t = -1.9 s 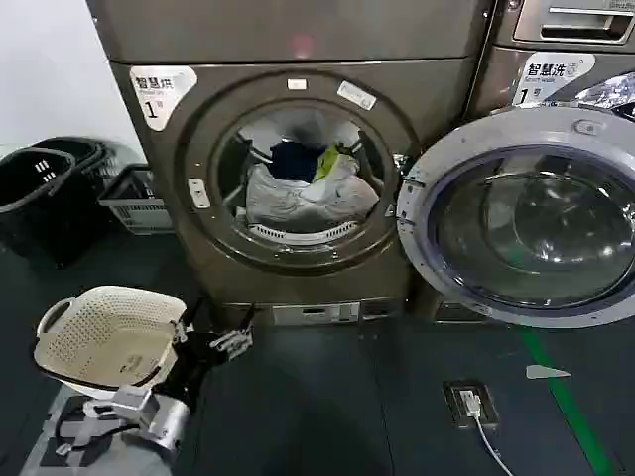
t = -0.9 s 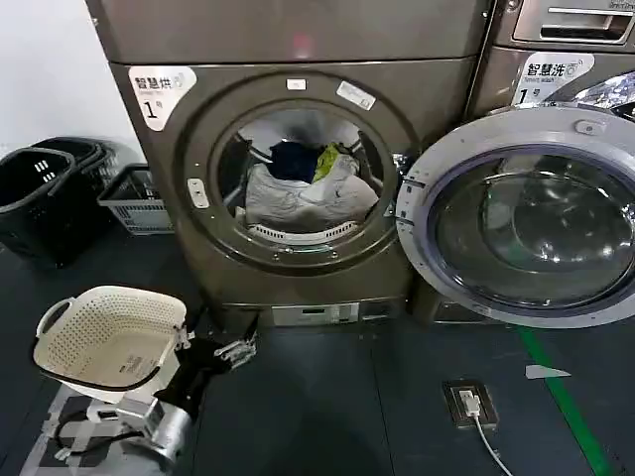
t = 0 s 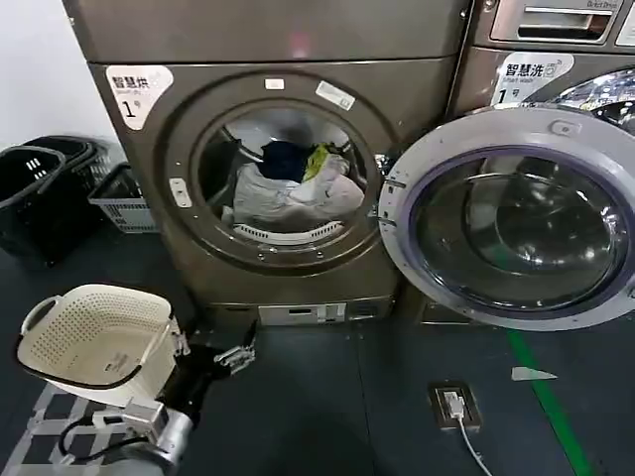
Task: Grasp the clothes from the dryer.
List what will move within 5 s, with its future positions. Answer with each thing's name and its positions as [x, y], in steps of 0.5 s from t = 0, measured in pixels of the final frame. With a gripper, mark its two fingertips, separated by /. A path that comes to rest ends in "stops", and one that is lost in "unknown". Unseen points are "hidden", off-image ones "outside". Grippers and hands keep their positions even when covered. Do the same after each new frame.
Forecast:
light grey garment: [297, 197] [280, 196] [273, 196] [267, 196] [265, 197] [264, 203] [263, 210] [262, 218] [261, 227] [259, 242] [255, 254]

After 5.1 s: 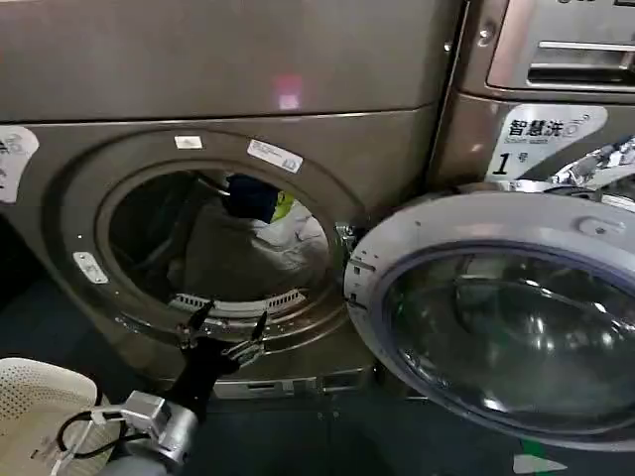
light grey garment: [254, 256] [251, 271] [247, 285] [243, 297] stops
robot's left gripper: [234, 310]/[273, 320] [234, 308]/[273, 319] [227, 300]/[266, 313] [215, 275]/[247, 298] [246, 262]/[262, 293] [274, 263]/[280, 296] [282, 266]/[284, 298] [279, 270]/[278, 300] [280, 276]/[279, 305] [278, 278]/[276, 307] [268, 283]/[265, 310]

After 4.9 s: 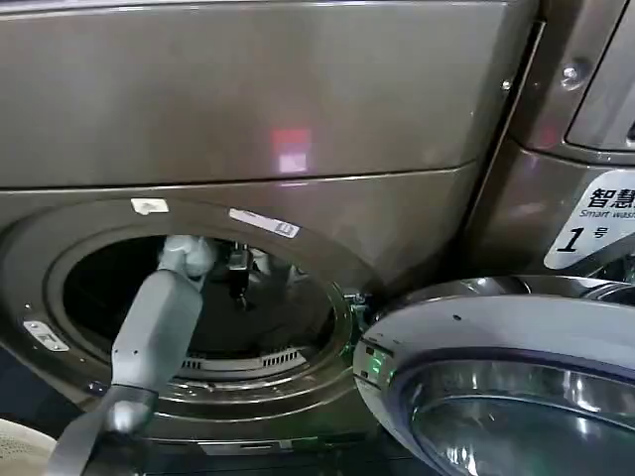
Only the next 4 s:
light grey garment: [243, 297] [243, 297] [243, 297] [243, 297] [243, 297] [246, 296] [257, 294] [270, 288] [271, 291]
robot's left gripper: [269, 281]/[266, 309] [265, 290]/[263, 317] [264, 295]/[262, 322] [265, 305]/[264, 319] [262, 312]/[262, 314] [263, 312]/[263, 312] [280, 293]/[280, 293] [293, 248]/[293, 248] [277, 230]/[277, 230]

